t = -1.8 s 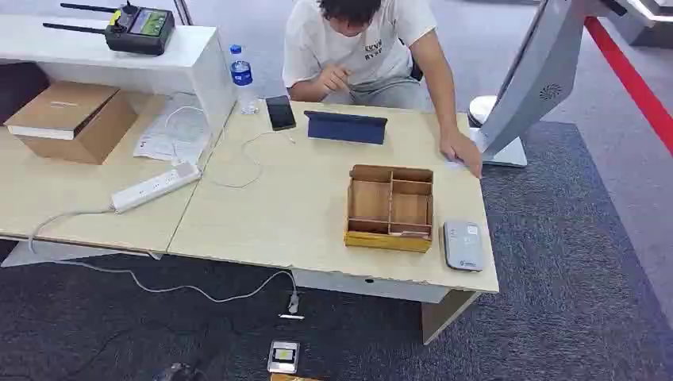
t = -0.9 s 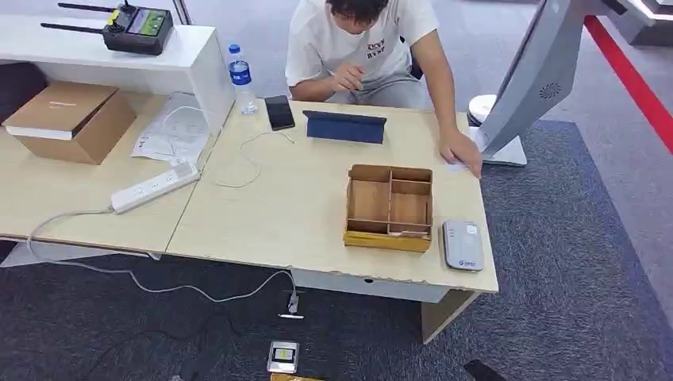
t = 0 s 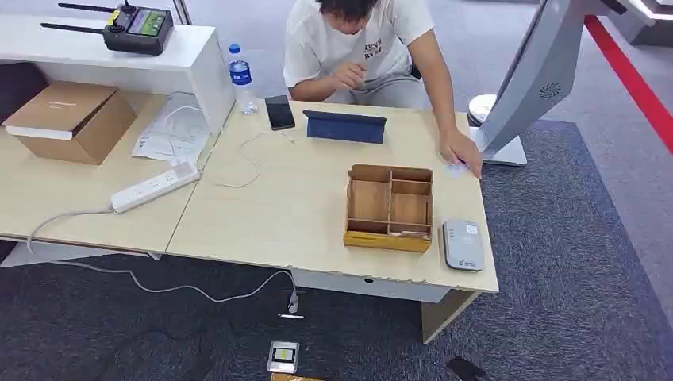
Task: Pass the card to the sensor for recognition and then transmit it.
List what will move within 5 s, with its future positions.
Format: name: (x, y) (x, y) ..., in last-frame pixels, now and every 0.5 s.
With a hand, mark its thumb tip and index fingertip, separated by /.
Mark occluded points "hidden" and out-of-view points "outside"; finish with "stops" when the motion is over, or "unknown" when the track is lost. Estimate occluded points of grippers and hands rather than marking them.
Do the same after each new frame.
white ID card: (457, 165) (456, 167) (459, 170) (462, 173) (463, 175) (464, 176) (464, 176) (464, 176) (465, 176) (466, 175) (491, 172)
human hand on the left: (364, 69)/(363, 83) (365, 69)/(365, 82) (367, 68)/(367, 81) (367, 72)/(370, 85) (366, 87)/(361, 98) (365, 95)/(353, 106) (349, 51)/(354, 56) (361, 80)/(360, 92) (368, 90)/(366, 106) (374, 86)/(372, 104) (414, 98)/(416, 107)
human hand on the right: (454, 162)/(477, 176) (452, 160)/(477, 176) (452, 163)/(476, 175) (454, 166)/(477, 174) (455, 168)/(477, 174) (455, 168)/(477, 174) (455, 168)/(477, 174) (455, 168)/(478, 175) (461, 167)/(480, 175) (466, 166)/(483, 175) (487, 165)/(498, 161)
left robot hand: outside (209, 368)/(189, 365) (211, 366)/(191, 364) (214, 365)/(194, 361) (212, 368)/(192, 363) (212, 369)/(192, 366) (212, 367)/(193, 364) (213, 365)/(195, 361) (217, 361)/(199, 356) (222, 358)/(203, 352) (185, 356)/(162, 355)

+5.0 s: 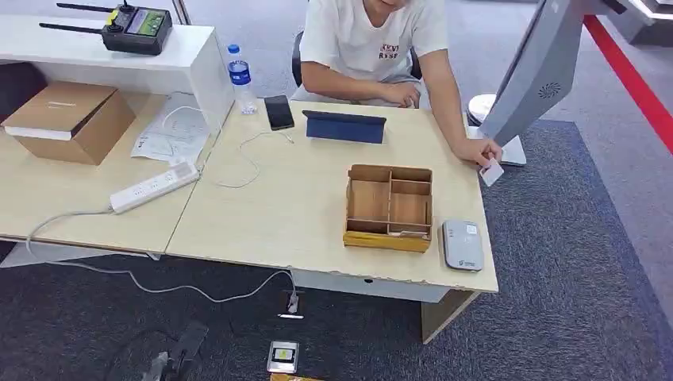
white ID card: (491, 172) (501, 182) (506, 189) (534, 150) (550, 105) (535, 66) (503, 96) (492, 101) (505, 93) (509, 98) (515, 103)
human hand on the right: (487, 165)/(498, 161) (495, 176)/(508, 171) (500, 183)/(514, 177) (528, 141)/(540, 135) (543, 97)/(552, 91) (523, 68)/(531, 59) (493, 91)/(504, 86) (486, 95)/(498, 89) (491, 91)/(503, 83) (448, 140)/(457, 140) (427, 163)/(435, 170)
right robot hand: outside outside (634, 299)/(671, 313) (647, 230)/(671, 230) (638, 157)/(665, 123) (582, 114)/(631, 31) (528, 114)/(556, 41) (515, 114)/(543, 46) (507, 104)/(501, 86) (507, 106)/(500, 93) (511, 110)/(505, 98)

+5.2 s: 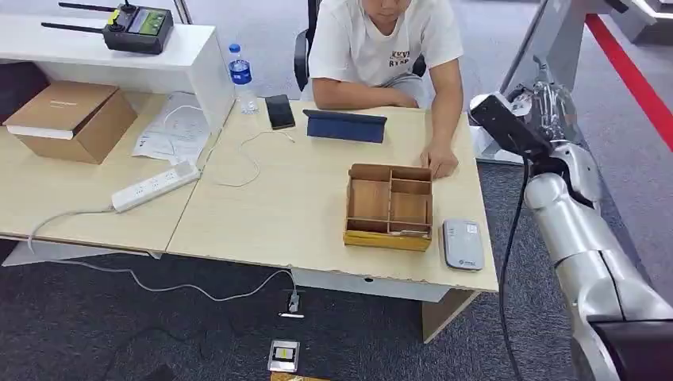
white ID card: (518, 105) (538, 182) (530, 201) (517, 217) (501, 230) (491, 235) (508, 206) (525, 177) (515, 116) hidden hidden
human hand on the right: (425, 165)/(433, 176) (424, 164)/(431, 175) (424, 164)/(431, 175) (424, 164)/(431, 175) (423, 164)/(431, 175) (424, 164)/(432, 175) (428, 164)/(434, 176) (432, 164)/(436, 177) (488, 114)/(505, 114) (454, 117)/(468, 120) (447, 128)/(458, 134)
right robot hand: (514, 112)/(509, 100) (533, 188)/(528, 175) (526, 207)/(523, 195) (514, 223)/(511, 211) (499, 236)/(495, 225) (490, 241)/(485, 230) (506, 212)/(502, 201) (523, 184)/(518, 172) (512, 122)/(509, 112) (470, 122)/(466, 113) (463, 122)/(464, 91)

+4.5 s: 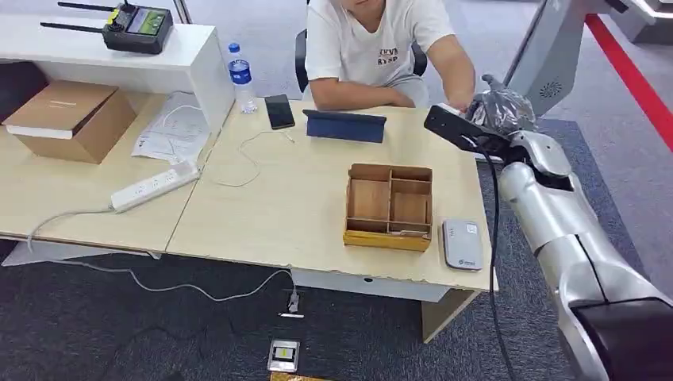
human hand on the right: (454, 117)/(468, 120) (447, 128)/(458, 134) (440, 140)/(449, 148) (439, 152)/(450, 160) (440, 164)/(454, 173) (440, 169)/(451, 174) stops
right robot hand: (470, 122)/(466, 113) (463, 122)/(464, 91) (456, 122)/(462, 70) (458, 154)/(459, 97) (463, 194)/(456, 136) (460, 218)/(456, 153) (439, 228)/(439, 167) (428, 236)/(429, 178) (418, 244)/(419, 188) (411, 251)/(412, 197) (412, 251)/(414, 199)

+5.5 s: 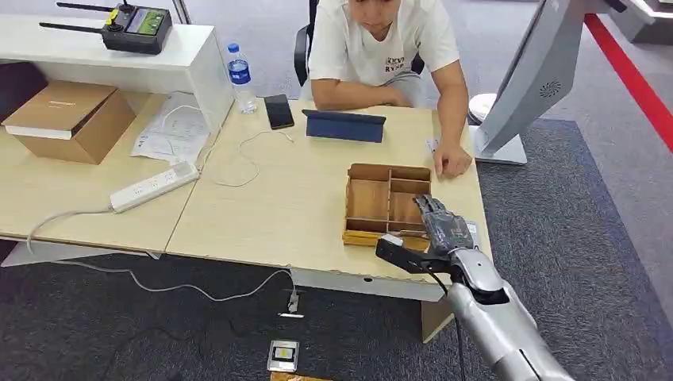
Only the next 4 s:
tan key card: (408, 233) (408, 233) (408, 233) (409, 229) (409, 226) (423, 170) (437, 115) (438, 95) (420, 131)
human hand on the right: (439, 172)/(448, 175) (439, 173)/(448, 176) (439, 173)/(448, 176) (439, 173)/(447, 176) (439, 173)/(447, 177) (438, 138)/(447, 142) (437, 104)/(447, 106) (432, 94)/(442, 96) (423, 121)/(429, 124)
right robot hand: (413, 251)/(415, 199) (412, 248)/(413, 196) (412, 242)/(409, 209) (411, 238)/(407, 214) (409, 234)/(406, 219) (424, 179)/(422, 163) (439, 124)/(438, 108) (445, 92)/(445, 66) (439, 95)/(439, 44)

